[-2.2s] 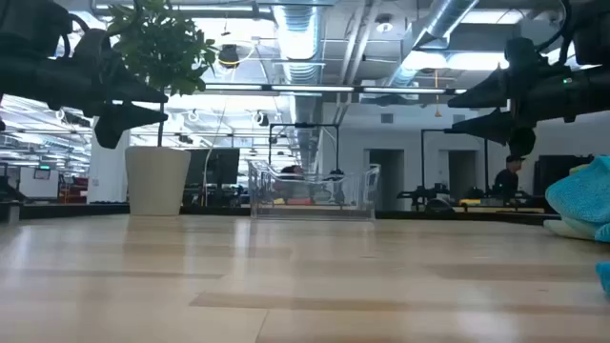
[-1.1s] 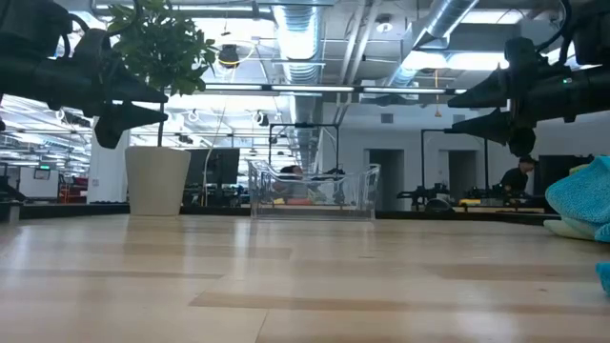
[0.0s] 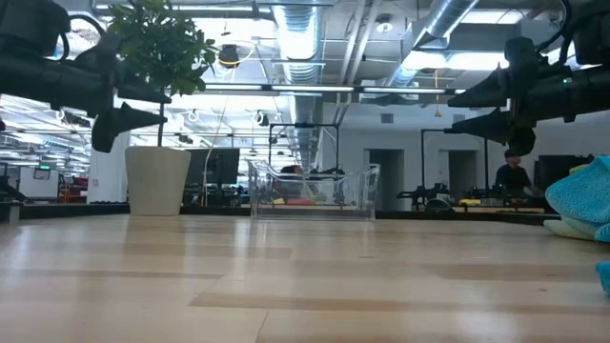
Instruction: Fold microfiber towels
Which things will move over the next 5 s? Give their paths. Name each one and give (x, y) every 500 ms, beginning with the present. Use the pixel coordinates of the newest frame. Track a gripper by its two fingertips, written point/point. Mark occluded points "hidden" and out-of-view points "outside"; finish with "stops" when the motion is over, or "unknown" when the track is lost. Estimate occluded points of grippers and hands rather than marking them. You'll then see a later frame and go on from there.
robot's left gripper: (168, 119)/(172, 103) (165, 116)/(171, 100) (170, 41)/(163, 17) (174, 50)/(168, 26) (176, 64)/(171, 42) (176, 69)/(172, 47) (176, 73)/(173, 52) stops
robot's right gripper: (446, 105)/(451, 129) (445, 98)/(451, 122) (446, 73)/(447, 103) (436, 40)/(438, 65) (508, 34)/(481, 73) outside/(585, 160) outside/(598, 177) outside (580, 161)/(574, 162) (510, 123)/(498, 127) (594, 126)/(530, 145)

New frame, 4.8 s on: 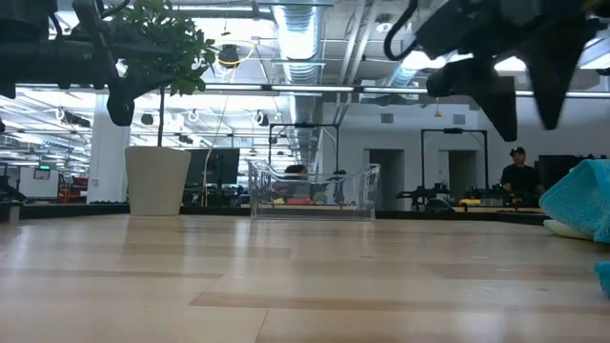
turquoise microfiber towel: (588, 204) (586, 204) (585, 205) (568, 205) (489, 207) (456, 208) (455, 208) (455, 208) (442, 206) (362, 202) (308, 208)
robot's left gripper: (176, 77)/(173, 56) (176, 77)/(173, 56) (176, 77)/(173, 56) (175, 75)/(171, 53) (176, 101)/(171, 72) (193, 131)/(189, 103) (255, 177)/(260, 160) (288, 233)/(299, 235) (272, 253)/(277, 256) (217, 190)/(217, 190) (184, 154)/(184, 154)
robot's right gripper: (564, 125)/(517, 139) outside/(562, 162) outside/(608, 180) (537, 153)/(535, 154) (379, 106)/(379, 106) (363, 105)/(363, 105) (361, 104)/(360, 104) (361, 104)/(360, 104) (361, 104)/(360, 104) (380, 126)/(379, 126) (375, 156)/(371, 156)

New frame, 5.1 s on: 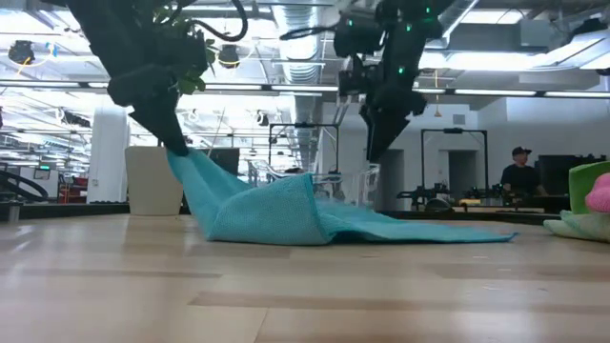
turquoise microfiber towel: (297, 210) (291, 213) (296, 217) (302, 220) (307, 223) (313, 206) (318, 190) (327, 145) (321, 127) (321, 144) (322, 169)
robot's left gripper: (184, 155)/(184, 155) (166, 162)/(166, 162) (156, 166)/(156, 166) (162, 164)/(162, 164) (163, 164)/(163, 164) (172, 160)/(172, 160) (179, 115)/(179, 115) outside outside (177, 102)/(177, 102) (201, 133)/(201, 133)
robot's right gripper: (373, 162)/(369, 160) (383, 207)/(384, 204) (441, 238)/(437, 236) (407, 182)/(410, 180) (404, 230)/(408, 228) (400, 217)/(400, 217) (403, 122)/(403, 122) outside outside (443, 85)/(444, 85) (437, 115)/(437, 115)

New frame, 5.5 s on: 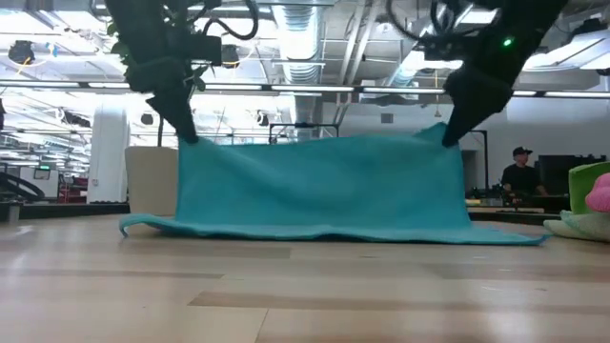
turquoise microfiber towel: (324, 194) (323, 198) (322, 202) (322, 204) (323, 214) (324, 225) (324, 227) (332, 227) (334, 227) (334, 227) (341, 227)
robot's left gripper: (193, 143)/(193, 143) (182, 137)/(182, 137) (175, 134)/(175, 134) (168, 146)/(168, 146) (159, 136)/(154, 134) (172, 130)/(158, 122) (209, 172)/(205, 170) (179, 211)/(177, 211) (176, 215)/(175, 216) (179, 213)/(178, 214) (180, 212)/(179, 213)
robot's right gripper: (446, 144)/(446, 144) (465, 150)/(465, 149) (481, 183)/(481, 183) (494, 186)/(493, 184) (509, 192)/(507, 188) (513, 185)/(507, 175) (448, 213)/(452, 205) (458, 233)/(463, 226) (444, 171)/(450, 173) (461, 219)/(464, 216) (471, 231)/(472, 230)

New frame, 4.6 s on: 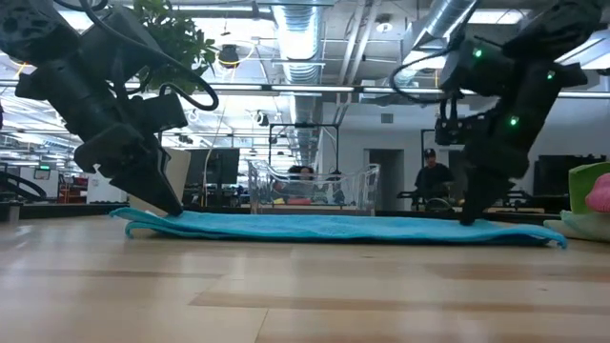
turquoise microfiber towel: (334, 227) (343, 227) (343, 217) (307, 221) (291, 220) (289, 221) (282, 224) stops
robot's left gripper: (179, 213)/(178, 214) (180, 212)/(179, 213) (184, 210)/(183, 210) (190, 204)/(189, 204) (192, 203)/(191, 203) stops
robot's right gripper: (464, 226)/(467, 222) (469, 222)/(469, 221) (411, 173)/(411, 173) (342, 182)/(343, 183) (311, 168)/(312, 169) (311, 180)/(313, 182) (297, 173)/(306, 180) (279, 183)/(290, 187) (280, 215)/(290, 216) (275, 174)/(283, 176) (287, 219)/(295, 218)

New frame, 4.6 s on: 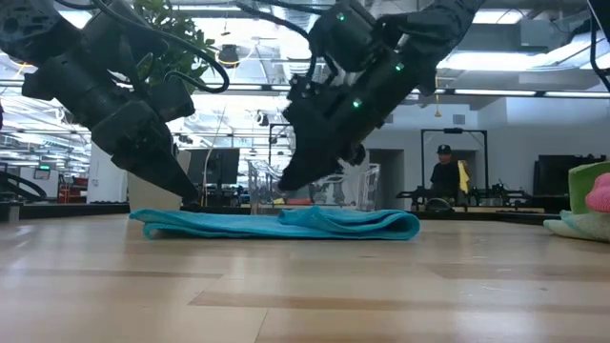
turquoise microfiber towel: (281, 224) (280, 223) (279, 222) (278, 222) (276, 222) (272, 222) (265, 223) (264, 223) (260, 223) (257, 223) (253, 220)
robot's left gripper: (196, 198)/(196, 198) (193, 201)/(193, 201) (190, 204)/(190, 203) (192, 202)/(192, 202) (195, 199)/(196, 199) (196, 198)/(197, 198) (196, 191)/(197, 190) (177, 191)/(181, 190) (157, 222)/(163, 222) (162, 227)/(165, 227) (191, 204)/(191, 204)
robot's right gripper: (281, 186)/(288, 187) (289, 221)/(296, 219) (278, 199)/(286, 199) (289, 215)/(298, 215) (287, 188)/(296, 189) (340, 206)/(350, 206) (329, 221)/(340, 220) (319, 194)/(329, 194) (320, 196)/(331, 196) (320, 196)/(331, 195) (316, 165)/(325, 167)

